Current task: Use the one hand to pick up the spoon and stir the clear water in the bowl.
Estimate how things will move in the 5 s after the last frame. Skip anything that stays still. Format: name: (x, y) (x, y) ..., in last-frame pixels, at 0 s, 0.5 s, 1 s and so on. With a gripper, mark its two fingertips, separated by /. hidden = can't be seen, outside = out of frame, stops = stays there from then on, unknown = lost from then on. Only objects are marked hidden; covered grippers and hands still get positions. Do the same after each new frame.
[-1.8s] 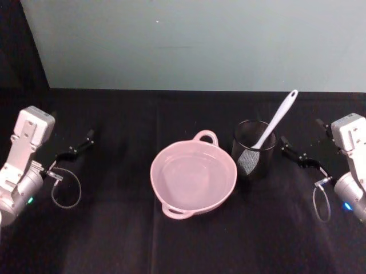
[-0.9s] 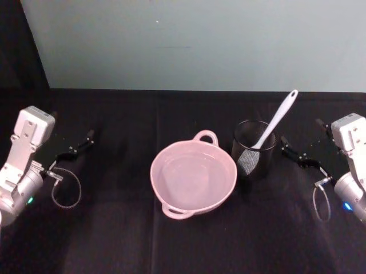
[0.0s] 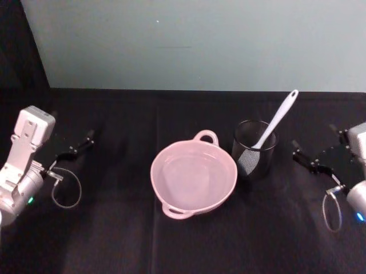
white silicone spoon: (267, 133) (267, 133) (267, 133) (267, 133) (267, 133) (268, 127) (269, 113) (270, 98) (271, 82) stops
robot's right gripper: (294, 145)/(330, 129) (296, 129)/(327, 129) (282, 108)/(300, 117) (282, 97)/(294, 107) (283, 97)/(289, 101) (285, 93)/(287, 93) (276, 65)/(279, 64) (276, 34)/(280, 32) (275, 37)/(279, 35) stops

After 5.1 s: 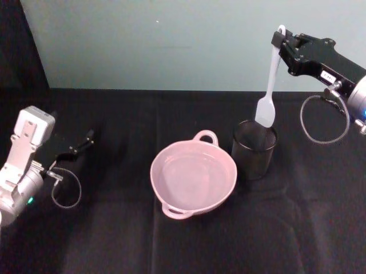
white silicone spoon: (272, 80) (266, 82) (233, 98) (202, 132) (205, 132) (209, 131) (210, 130) (205, 128) (200, 126) (193, 127) (186, 130)
robot's right gripper: (275, 38)/(279, 36) (275, 38)/(279, 36) (230, 55)/(234, 53) (192, 107)/(196, 104) (169, 119)/(172, 116) (189, 92)/(192, 90) (205, 99)/(209, 97) (172, 117)/(175, 114) (177, 97)/(180, 95) (205, 90)/(209, 88) (183, 113)/(186, 110)

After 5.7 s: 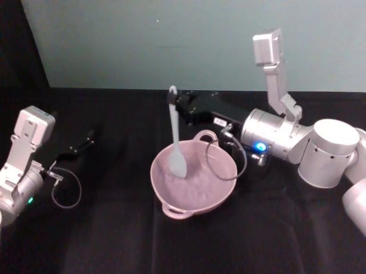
white silicone spoon: (176, 134) (213, 123) (196, 142) (171, 147) (186, 135) (205, 135) (178, 148) (173, 141) (196, 128) (200, 131) (171, 142)
robot's right gripper: (170, 97)/(173, 95) (210, 87)/(213, 85) (183, 112)/(187, 110) (157, 111)/(160, 108) (183, 94)/(186, 92) (206, 95)/(209, 93) (164, 116)/(167, 113) (156, 106)/(159, 104) (196, 88)/(199, 86) (199, 96)/(202, 94) (152, 114)/(156, 111)

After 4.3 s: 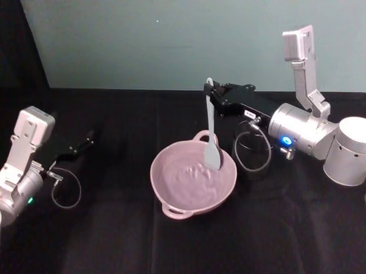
white silicone spoon: (211, 126) (183, 137) (162, 146) (169, 146) (176, 146) (173, 143) (174, 135) (206, 128) (191, 140) (169, 134) (197, 85)
robot's right gripper: (206, 89)/(209, 87) (168, 111)/(171, 109) (149, 109)/(152, 106) (192, 88)/(195, 86) (198, 96)/(202, 94) (154, 111)/(157, 108) (159, 99)/(162, 96) (205, 91)/(208, 89) (169, 111)/(172, 109) (159, 96)/(163, 93) (194, 38)/(199, 35)

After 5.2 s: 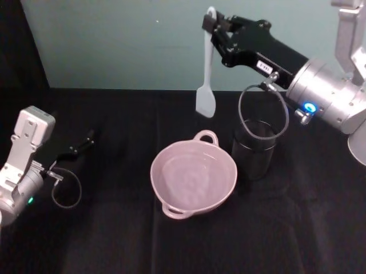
white silicone spoon: (208, 66) (204, 100) (252, 71) (266, 91) (264, 117) (261, 128) (266, 133) (271, 135) stops
robot's right gripper: (206, 22)/(211, 19) (196, 58)/(200, 55) (252, 28)/(257, 25) (276, 48)/(280, 47) (276, 77)/(279, 77) (272, 93)/(275, 93) (278, 95)/(287, 96) (279, 108)/(302, 106) (295, 139)/(327, 127) (311, 141)/(345, 123) (306, 146)/(337, 129)

